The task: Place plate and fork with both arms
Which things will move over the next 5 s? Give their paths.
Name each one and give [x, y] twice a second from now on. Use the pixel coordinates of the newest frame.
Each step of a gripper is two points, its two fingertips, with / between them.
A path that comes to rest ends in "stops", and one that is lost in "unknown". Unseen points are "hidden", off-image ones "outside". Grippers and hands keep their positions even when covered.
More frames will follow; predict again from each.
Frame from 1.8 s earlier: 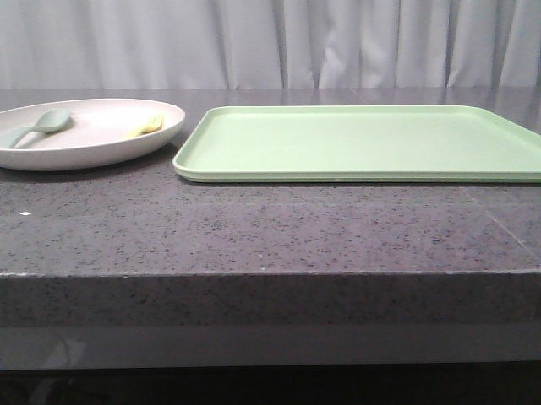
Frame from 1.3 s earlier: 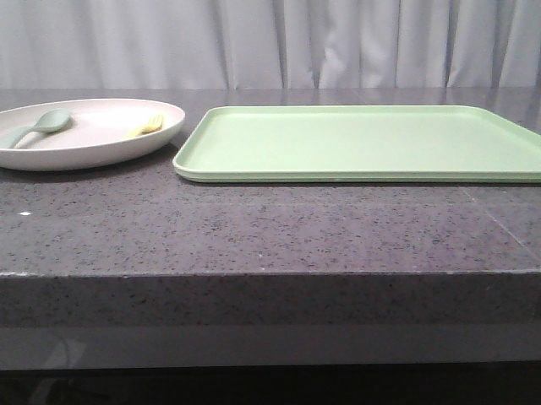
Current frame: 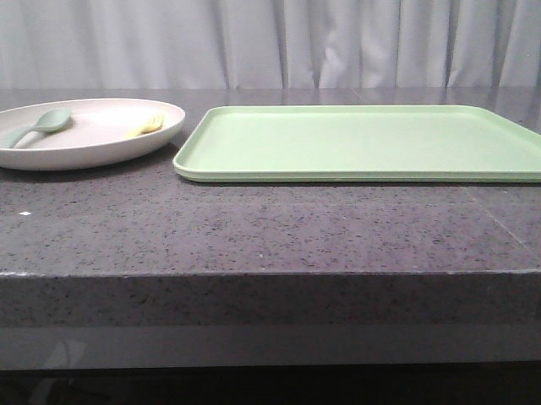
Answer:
pale pink plate: [77, 134] [77, 134] [77, 134] [77, 134] [77, 134] [77, 134] [77, 134] [77, 134] [79, 132] [94, 112] [183, 61]
yellow fork: [140, 131] [140, 131] [140, 131] [140, 131] [140, 131] [140, 131] [140, 131] [141, 130] [141, 130] [154, 114] [246, 64]
grey-green spoon: [32, 129] [32, 129] [32, 129] [32, 129] [32, 129] [32, 129] [32, 129] [33, 129] [33, 126] [48, 103] [136, 53]
robot's left gripper: outside outside outside outside outside outside outside outside outside outside [89, 62]/[92, 60]

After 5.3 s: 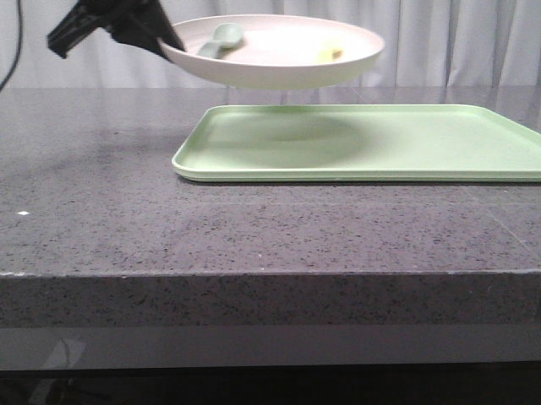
pale pink plate: [272, 51] [312, 56] [347, 106] [355, 123] [354, 128] stops
yellow fork: [328, 56] [366, 62] [397, 112] [404, 127] stops
grey-green spoon: [217, 44] [253, 48] [287, 99] [295, 119] [295, 123] stops
robot's left gripper: [172, 61]/[175, 59] [216, 63]/[218, 61] [262, 124]/[264, 122] [259, 137]/[270, 129] [220, 120]/[251, 107] outside outside outside stops
robot's right gripper: outside outside outside outside outside outside outside outside outside outside [401, 68]/[442, 68]

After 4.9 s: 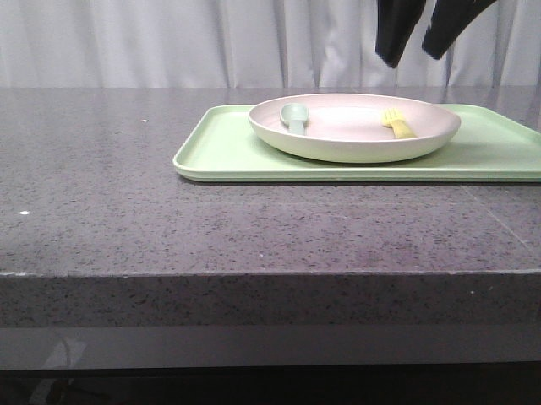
yellow fork: [402, 130] [402, 130] [402, 130] [401, 130] [392, 130] [397, 121] [437, 84] [489, 101] [496, 124] [495, 138] [495, 138]
robot's right gripper: [408, 51]/[449, 51] [394, 90]/[433, 90] [399, 120]/[437, 120] [389, 117]/[426, 117] [391, 128]/[414, 129] [395, 127]/[409, 128] [446, 74]/[461, 75] [502, 89]/[518, 89] [490, 131]/[510, 131] [486, 80]/[519, 80] outside

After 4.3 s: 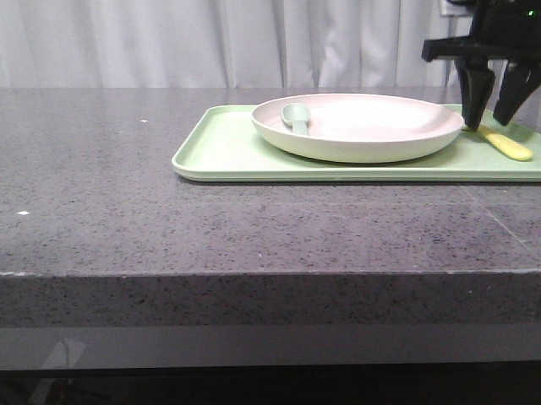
robot's right gripper: [486, 124]/[517, 125] outside outside outside outside outside stops

